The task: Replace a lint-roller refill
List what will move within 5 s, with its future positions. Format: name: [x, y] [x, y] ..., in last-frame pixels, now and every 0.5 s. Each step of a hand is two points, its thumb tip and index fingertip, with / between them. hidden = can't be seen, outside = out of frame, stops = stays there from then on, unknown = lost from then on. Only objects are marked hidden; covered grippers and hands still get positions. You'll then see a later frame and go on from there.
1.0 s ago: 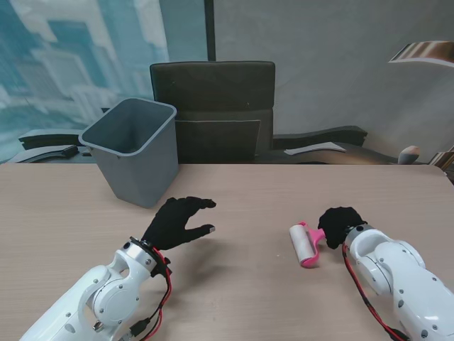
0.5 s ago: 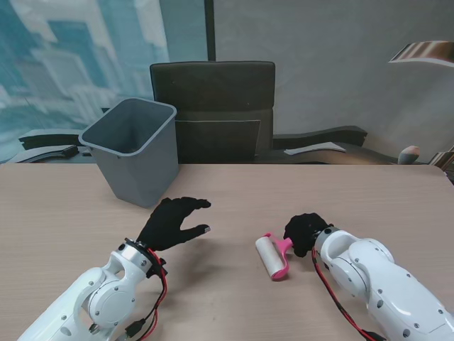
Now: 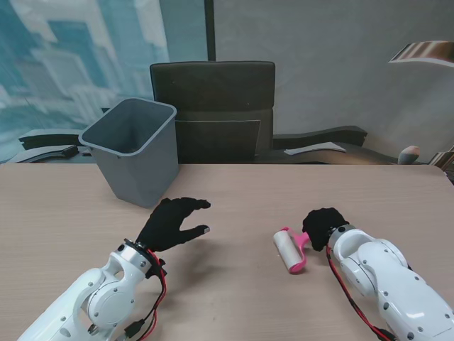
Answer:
pink lint roller with white roll: [298, 247] [333, 239] [297, 244] [284, 229] [272, 219] [271, 222] stops
left robot hand: [207, 229]/[209, 205] [207, 229]/[209, 207] [208, 230]/[210, 207] [211, 231]/[214, 208] [211, 231]/[214, 209] [212, 229]/[214, 207] [209, 229]/[211, 206] [211, 219]/[211, 197] [213, 220]/[214, 199] [214, 224]/[216, 204] [214, 224]/[215, 205]
right robot hand: [311, 239]/[306, 230] [346, 235]/[342, 225] [310, 239]/[305, 229] [295, 229]/[291, 215] [282, 220]/[279, 207] [285, 227]/[279, 212] [289, 224]/[285, 207] [277, 215]/[274, 196] [258, 218]/[256, 198] [250, 224]/[249, 205] [249, 226]/[248, 207]

